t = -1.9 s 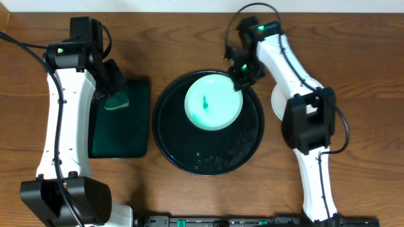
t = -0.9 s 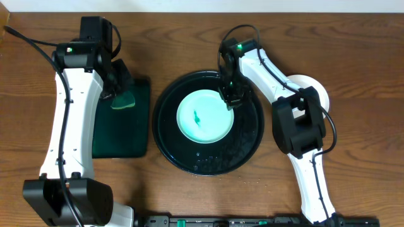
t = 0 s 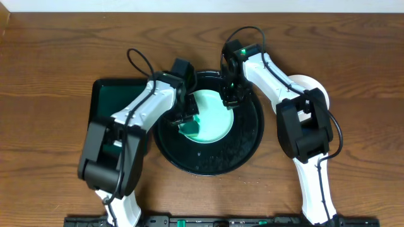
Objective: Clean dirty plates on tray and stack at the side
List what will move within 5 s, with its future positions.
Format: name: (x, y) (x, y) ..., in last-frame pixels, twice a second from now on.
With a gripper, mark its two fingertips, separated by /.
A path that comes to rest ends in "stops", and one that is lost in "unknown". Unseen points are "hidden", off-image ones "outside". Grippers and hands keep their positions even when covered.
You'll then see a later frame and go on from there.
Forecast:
mint green plate: (205, 117) (204, 117) (203, 117) (199, 116) (196, 114) (193, 111) stops
green sponge: (189, 122) (189, 122) (191, 122) (194, 121) (196, 120) (200, 117) (194, 118) (198, 112) (181, 115) (198, 112) (189, 118)
round black tray: (208, 123) (207, 123) (206, 123) (204, 123) (201, 123) stops
robot's left gripper: (189, 120)/(191, 119) (200, 117)/(202, 117) (191, 122)/(193, 122) (189, 117)/(190, 117) (196, 117)/(198, 117) (201, 108)/(202, 108) (184, 109)/(186, 109) (203, 106)/(204, 106) (183, 112)/(184, 112) (200, 105)/(201, 105) (179, 111)/(180, 111)
robot's right gripper: (228, 108)/(228, 108) (228, 107)/(228, 107) (223, 110)/(223, 110) (220, 111)/(220, 111) stops

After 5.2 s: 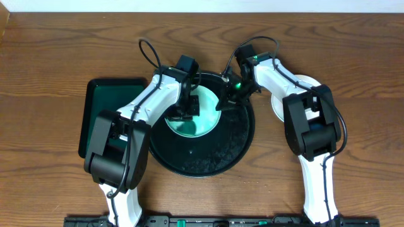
mint green plate: (193, 112) (212, 108) (220, 105) (230, 99) (209, 106) (257, 89) (300, 92) (300, 101) stops
green sponge: (185, 121) (173, 87) (148, 85) (146, 85) (145, 86) (145, 88) (144, 91) (130, 96) (117, 115) (117, 123) (117, 121)
robot's left gripper: (190, 119)/(191, 119) (157, 59)/(158, 59) (146, 76)/(147, 76) (143, 76)/(145, 76) (141, 77)/(142, 76) (141, 79)/(142, 79) (142, 83)/(144, 83) (127, 88)/(129, 88) (115, 116)/(120, 115) (96, 107)/(118, 100) (90, 101)/(113, 93)
robot's right gripper: (219, 110)/(219, 110) (239, 99)/(239, 99) (237, 93)/(237, 93) (245, 92)/(245, 92) (233, 95)/(233, 95) (296, 84)/(296, 84) (328, 104)/(331, 106) (294, 80)/(322, 87) (274, 78)/(303, 80) (274, 81)/(300, 81) (286, 77)/(326, 71)

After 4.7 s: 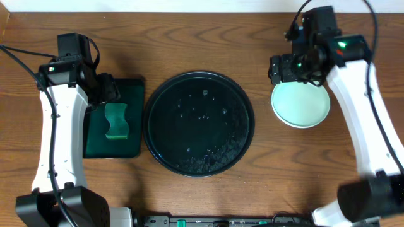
robot's left gripper: (90, 101)/(113, 93) (90, 101)/(113, 93) (90, 101)/(113, 93) (90, 102)/(114, 93) (90, 101)/(114, 93) (90, 101)/(114, 93) (90, 101)/(113, 92) (89, 102)/(114, 95) (97, 124)/(122, 119) (99, 127)/(124, 122) (102, 131)/(126, 127)
robot's right gripper: (270, 73)/(299, 71) (301, 86)/(346, 78) (314, 87)/(361, 79) (288, 133)/(325, 123) (282, 135)/(317, 124) stops

